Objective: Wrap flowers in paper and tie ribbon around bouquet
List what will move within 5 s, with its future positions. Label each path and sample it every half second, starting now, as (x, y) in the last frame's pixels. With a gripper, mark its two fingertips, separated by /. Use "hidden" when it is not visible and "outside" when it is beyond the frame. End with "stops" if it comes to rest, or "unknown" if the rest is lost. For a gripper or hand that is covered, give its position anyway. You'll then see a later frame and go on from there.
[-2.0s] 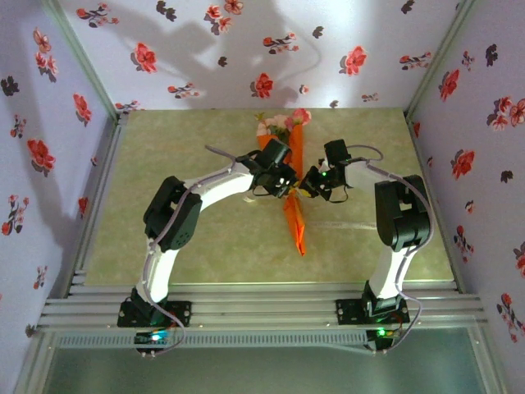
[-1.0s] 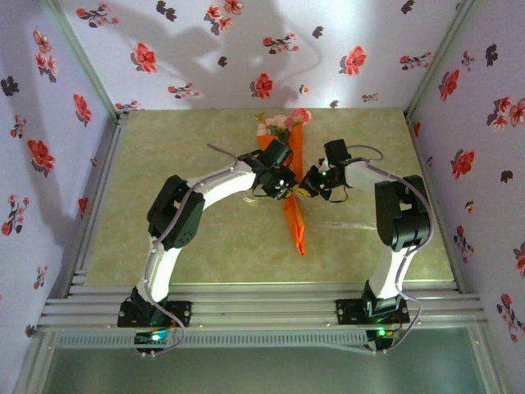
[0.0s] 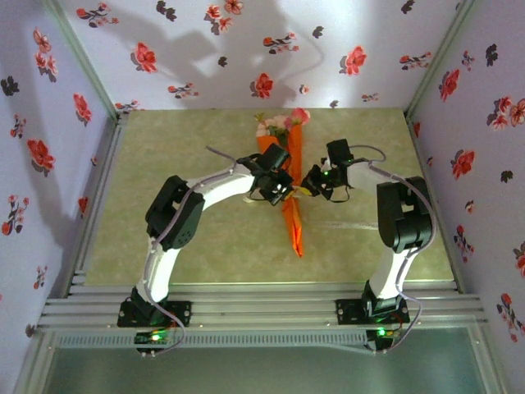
robot's left gripper: (290, 194)/(290, 194) (288, 194)/(288, 194) (289, 194)/(289, 194) (289, 193)/(289, 193) (290, 195)/(294, 191) (287, 190)/(295, 180) (258, 208)/(265, 195) (251, 209)/(256, 196) (255, 205)/(255, 204) (254, 199)/(254, 199) (251, 199)/(251, 199)
robot's right gripper: (301, 189)/(302, 189) (304, 186)/(304, 186) (313, 183)/(313, 183) (322, 189)/(322, 189) (318, 178)/(324, 191) (307, 182)/(312, 195) (303, 180)/(308, 192) (305, 185)/(308, 194) (307, 189)/(308, 191) (316, 185)/(316, 186) (325, 187)/(326, 187)

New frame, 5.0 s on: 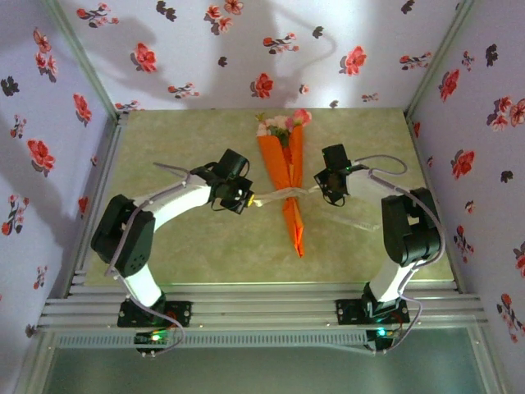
cream ribbon: (301, 201) (296, 199) (290, 199) (287, 198) (280, 197) (273, 197) (270, 198) stops
robot's left gripper: (251, 199)/(251, 199) (247, 203)/(247, 203) (240, 203)/(240, 203) (234, 203)/(234, 203) (224, 203)/(224, 203) (217, 206)/(217, 206) (212, 208)/(212, 208) (211, 211)/(211, 211) (211, 212)/(211, 212) (210, 213)/(210, 213) (207, 210)/(207, 208)
robot's right gripper: (325, 187)/(325, 187) (335, 185)/(335, 185) (342, 184)/(342, 185) (345, 183)/(345, 184) (347, 179)/(347, 179) (346, 181)/(347, 182) (346, 183)/(347, 183) (346, 184)/(347, 185) (347, 188)/(348, 188) (346, 188)/(347, 188) (342, 188)/(344, 189)

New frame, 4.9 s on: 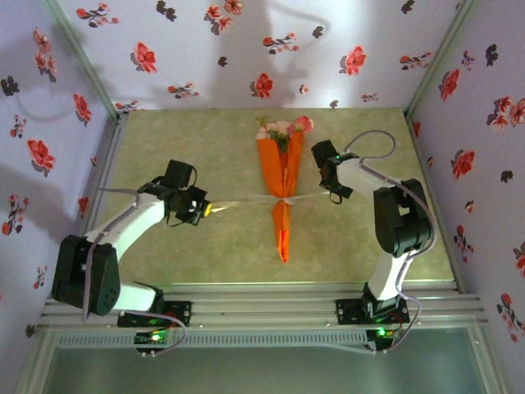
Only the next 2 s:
cream ribbon: (268, 200) (285, 204) stops
robot's left gripper: (207, 208)/(207, 208) (189, 197)/(204, 171) (125, 205)/(156, 191) (129, 209)/(158, 199) (139, 192)/(167, 186)
robot's right gripper: (343, 187)/(344, 188) (346, 171)/(371, 188) (385, 195)/(413, 213) (362, 194)/(389, 204) (359, 179)/(386, 187)

